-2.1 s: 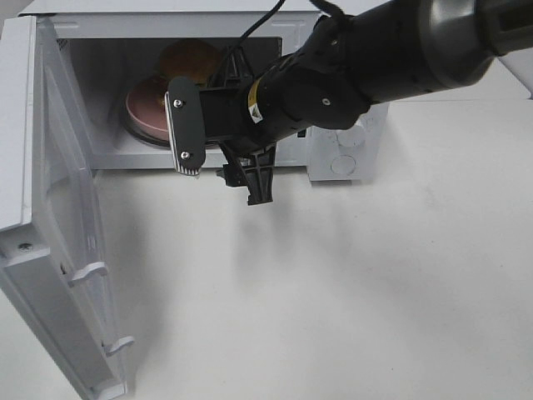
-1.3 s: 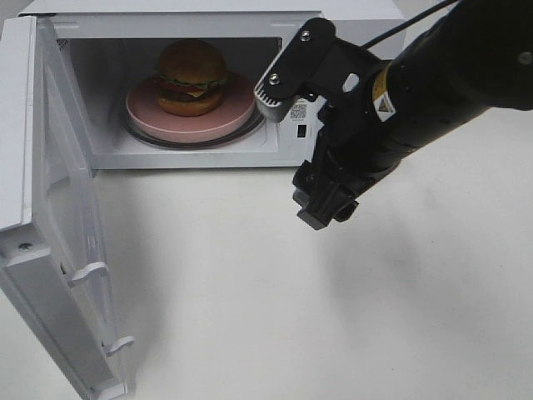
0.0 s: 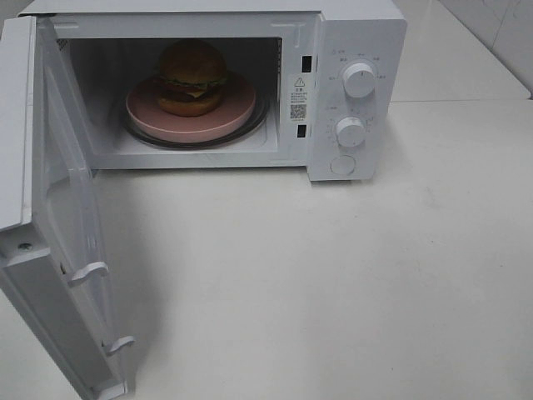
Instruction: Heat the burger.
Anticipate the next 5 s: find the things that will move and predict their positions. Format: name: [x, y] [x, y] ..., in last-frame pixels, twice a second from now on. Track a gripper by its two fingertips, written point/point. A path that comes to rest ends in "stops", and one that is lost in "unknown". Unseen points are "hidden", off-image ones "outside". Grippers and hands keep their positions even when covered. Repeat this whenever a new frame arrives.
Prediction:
white microwave door: [58, 204] [58, 204] [58, 204] [58, 204] [58, 204] [58, 204] [58, 204] [58, 204] [58, 204] [58, 204] [70, 198]

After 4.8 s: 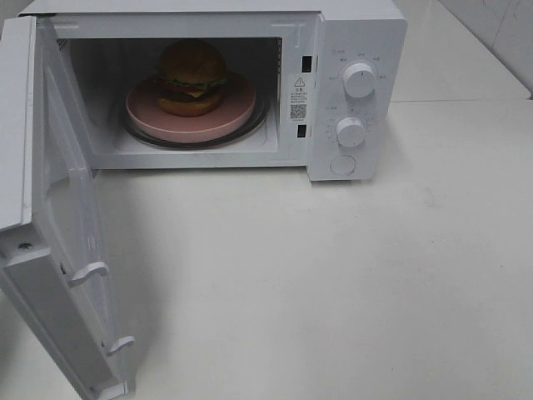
white microwave door: [58, 204] [88, 189] [117, 174] [168, 134] [175, 114] [177, 107] [177, 103] stops
left gripper: outside outside [79, 153]/[77, 143] [133, 130]/[130, 120] [201, 107]/[198, 97] [246, 96]/[242, 87] [284, 88]/[280, 80] [296, 86]/[292, 78] [300, 93]/[295, 87] [321, 117]/[303, 117] [327, 197]/[283, 182]

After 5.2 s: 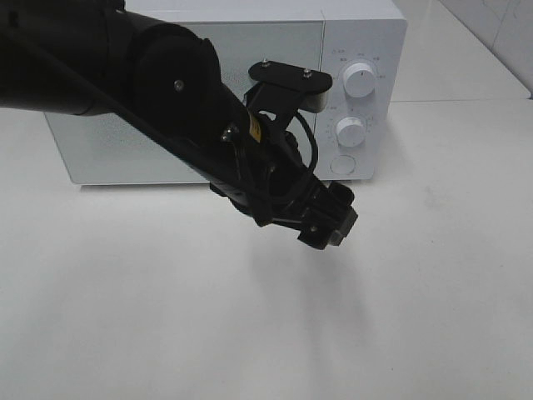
left gripper: [321, 243]/[266, 215] [239, 249]/[187, 227] [125, 226]/[80, 223] outside outside outside outside outside outside outside outside

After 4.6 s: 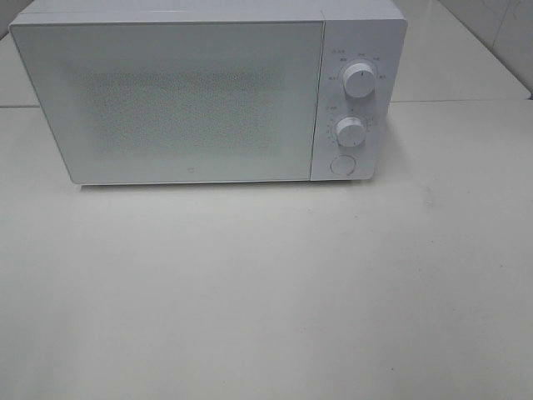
right gripper: outside outside outside outside [445, 128]/[513, 127] [394, 150]/[467, 152] [359, 154]/[433, 154] [352, 154]/[423, 153] [331, 142]/[395, 143] [324, 132]/[383, 133] [323, 131]/[381, 132]

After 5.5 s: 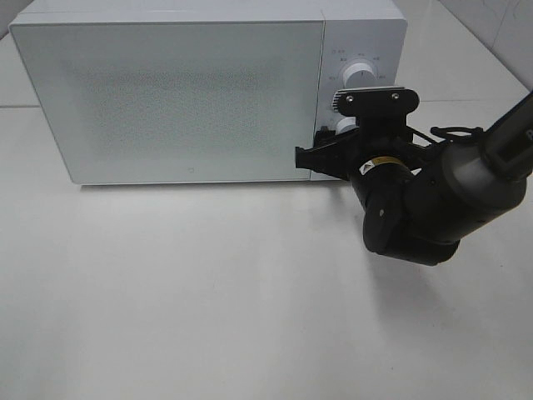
right gripper: [322, 130]/[379, 131] [335, 130]/[366, 131] [335, 130]/[366, 131] [338, 126]/[363, 137] [341, 122]/[361, 143] [346, 119]/[355, 144] [351, 117]/[350, 146] [351, 116]/[349, 147] [351, 114]/[347, 153] [347, 111]/[348, 175] [337, 148]/[367, 192]

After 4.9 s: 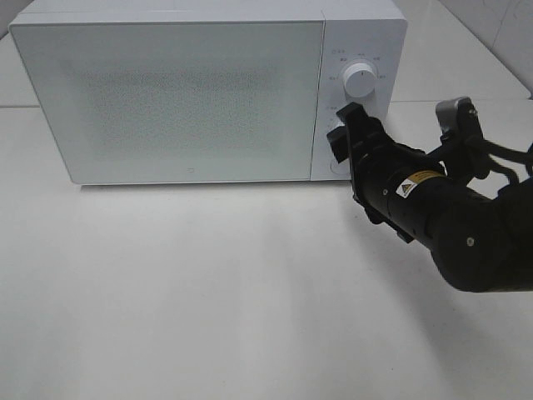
right gripper: [335, 135]/[363, 182] [348, 202]/[384, 233] [401, 240]/[444, 271] outside outside outside outside outside outside outside outside

